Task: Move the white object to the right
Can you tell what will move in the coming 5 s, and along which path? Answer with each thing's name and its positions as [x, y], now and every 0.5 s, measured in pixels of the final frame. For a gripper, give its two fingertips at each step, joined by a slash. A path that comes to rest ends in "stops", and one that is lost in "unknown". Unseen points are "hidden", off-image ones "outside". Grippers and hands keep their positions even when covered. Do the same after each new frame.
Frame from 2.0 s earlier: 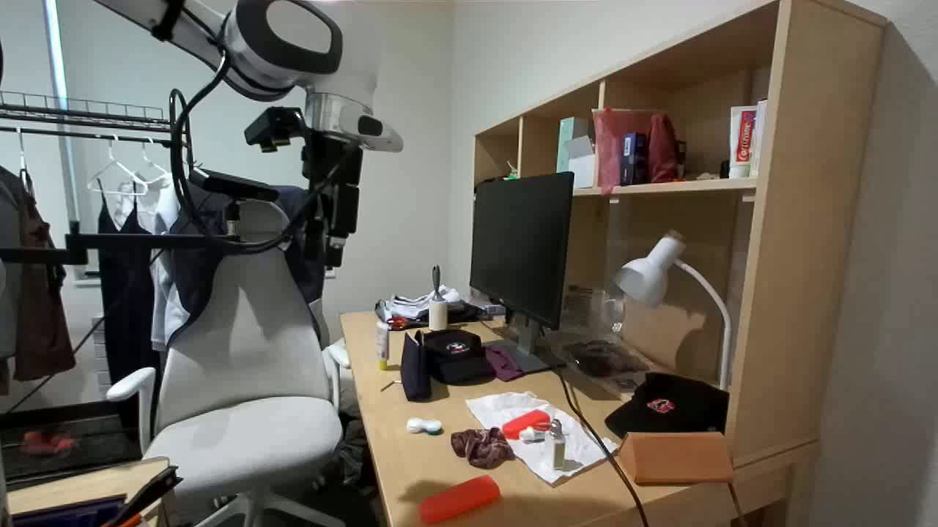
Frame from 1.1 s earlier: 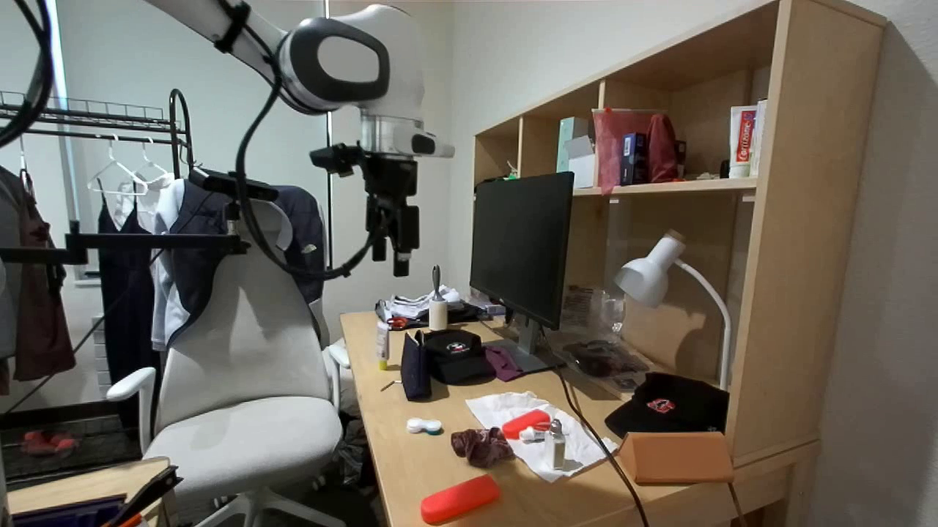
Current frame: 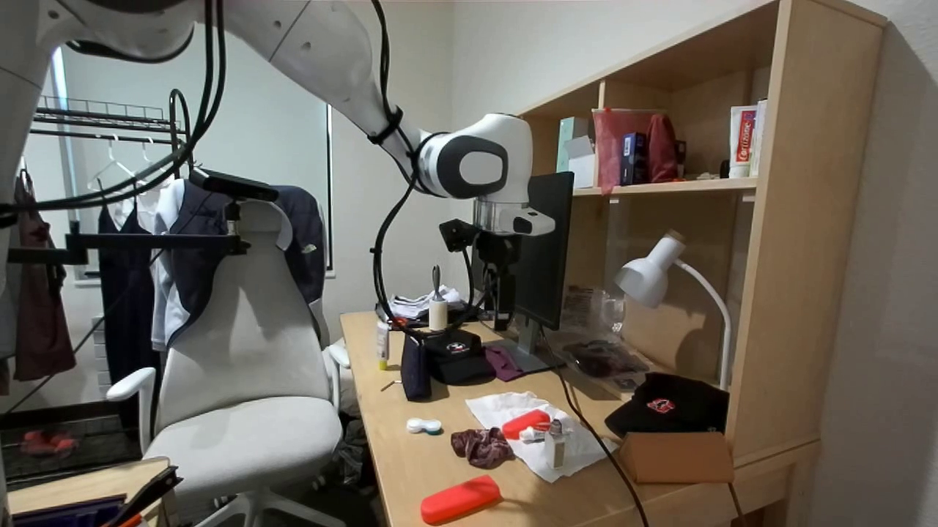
gripper: [500, 330]/[490, 311] [493, 343]/[483, 324] [460, 385]/[451, 364] [443, 418]/[441, 393] [443, 425]/[443, 399] [434, 426]/[436, 403] [425, 435]/[428, 412] [428, 437]/[429, 423] [430, 433]/[430, 425] [430, 418]/[427, 410] [415, 409]/[410, 403]

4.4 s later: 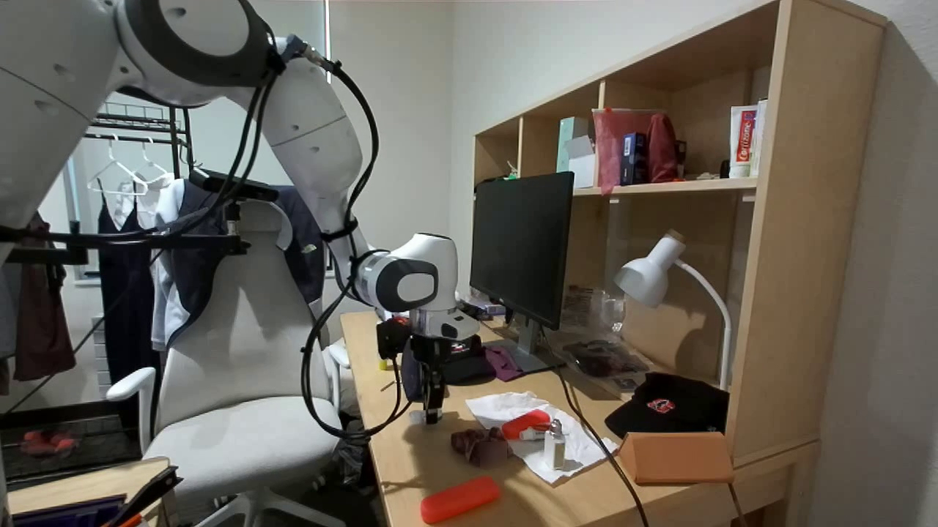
white contact lens case: [425, 417] [419, 419] [413, 421] [414, 427] [430, 443] [446, 459] [456, 485] [462, 512] hidden hidden [473, 526]
gripper: [431, 422]/[429, 414] [418, 409]/[413, 402] [411, 417]/[407, 409] [427, 436]/[423, 426] [463, 453]/[455, 442] [464, 461]/[456, 449] [465, 498]/[456, 485] outside/[468, 517] outside/[471, 524] outside/[468, 514] outside/[479, 501]

